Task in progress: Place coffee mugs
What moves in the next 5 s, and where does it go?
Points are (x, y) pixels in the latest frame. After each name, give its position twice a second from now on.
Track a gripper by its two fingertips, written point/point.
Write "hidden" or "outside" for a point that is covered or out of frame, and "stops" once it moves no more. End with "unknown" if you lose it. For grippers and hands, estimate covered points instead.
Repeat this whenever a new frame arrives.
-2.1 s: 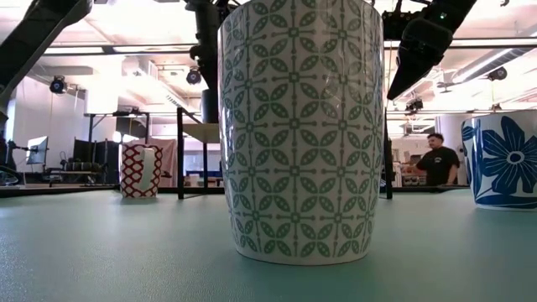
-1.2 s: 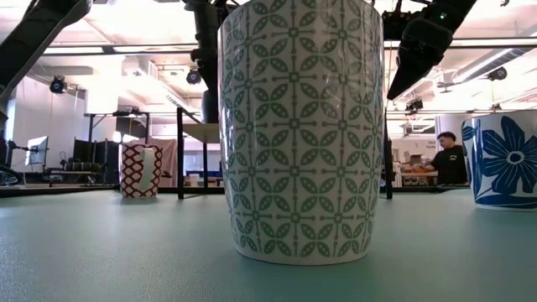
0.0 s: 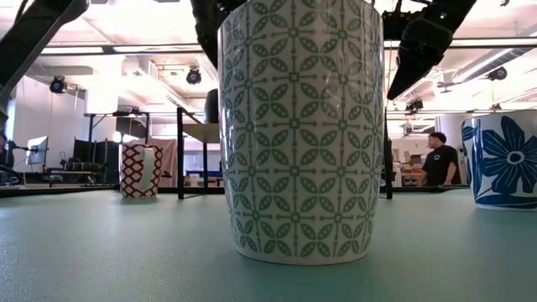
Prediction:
green leaf-patterned mug: (301, 128) (301, 128) (301, 128) (301, 128) (301, 128) (301, 128) (302, 128) (306, 127) (300, 125) (258, 117) (206, 96)
robot's left gripper: (224, 76)/(223, 76) (242, 55)/(240, 52) (206, 65)/(200, 61) (121, 55)/(113, 46) (60, 32)/(36, 10) (167, 80)/(156, 65) (245, 87)/(242, 76) (280, 64)/(279, 51) (278, 111)/(276, 105) (271, 111)/(270, 111) (221, 72)/(221, 72)

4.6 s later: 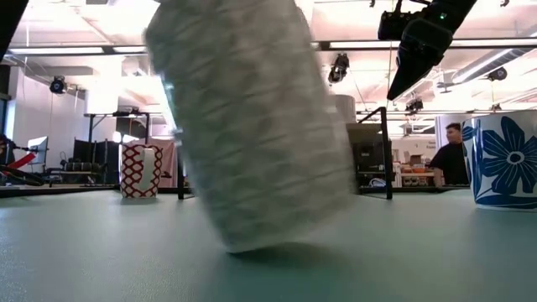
green leaf-patterned mug: (250, 116) (195, 91) (206, 63) (227, 63) (224, 78) (222, 88) (226, 93) (230, 95) (233, 97) (236, 98) (237, 98)
robot's left gripper: (261, 106)/(261, 106) (214, 69)/(213, 69) (237, 61)/(237, 61) (243, 55)/(243, 54) (240, 70)/(239, 70) (238, 82)/(237, 82) (241, 86)/(239, 86) (244, 86)/(243, 86) (246, 88)/(245, 89) (254, 88)/(249, 89) (252, 71)/(249, 72)

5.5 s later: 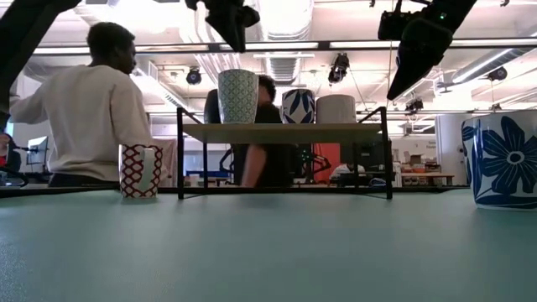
green leaf-patterned mug: (237, 98) (237, 98) (237, 98) (250, 99) (254, 100) (258, 103) (257, 106) (261, 107) (263, 107) stops
robot's left gripper: (242, 54)/(238, 53) (238, 70)/(234, 69) (238, 80)/(235, 79) (240, 81)/(240, 81) (247, 82)/(246, 82) (251, 88)/(251, 88) (252, 90)/(251, 90) (261, 87)/(259, 88) (263, 95)/(261, 95) (264, 94)/(263, 94) (251, 77)/(250, 76)

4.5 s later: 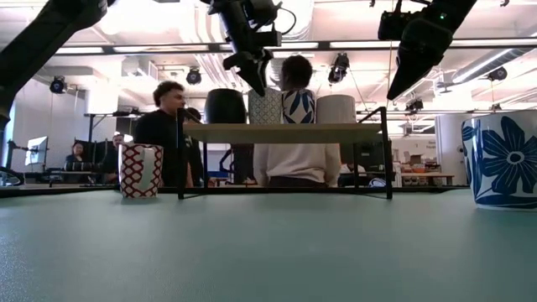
red lattice-patterned mug: (140, 170) (140, 170) (140, 170) (140, 170) (140, 170) (140, 170) (140, 170) (140, 170) (133, 169) (138, 165) (177, 138)
robot's left gripper: (264, 94)/(263, 94) (251, 77)/(250, 76) (221, 62)/(220, 60) (164, 86)/(165, 84) (145, 118)/(147, 119) (140, 137)/(140, 139) (131, 147)/(130, 148) (129, 154)/(127, 155) (130, 154)/(129, 154) (133, 145)/(133, 145) (166, 116)/(166, 116)

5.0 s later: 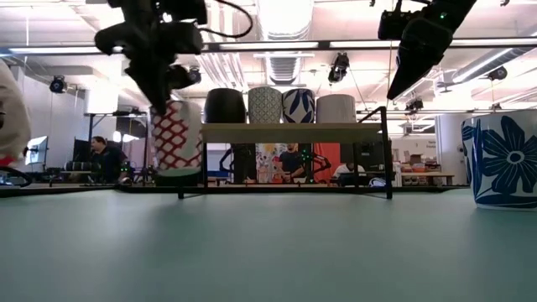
red lattice-patterned mug: (177, 138) (193, 148) (209, 159) (208, 162) (208, 166) (208, 167) (211, 167) (215, 146) (222, 110) (217, 98) (210, 92)
robot's left gripper: (166, 116)/(166, 116) (179, 129)/(179, 129) (190, 139)/(188, 139) (194, 134)/(187, 134) (192, 128)/(186, 126) (193, 137)/(182, 136) (196, 145)/(190, 145) (203, 127)/(203, 127) (207, 89)/(207, 89) (205, 75)/(205, 75) (197, 73)/(197, 73)

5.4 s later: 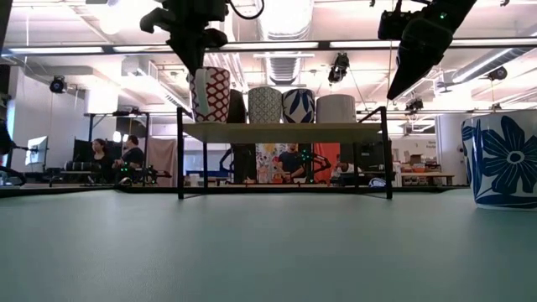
robot's left gripper: (198, 77)/(198, 77) (202, 79)/(202, 79) (207, 79)/(205, 79) (207, 77)/(206, 77) (192, 62)/(191, 61) (159, 55)/(158, 53) (101, 57)/(99, 49) outside outside outside (91, 163)/(91, 163)

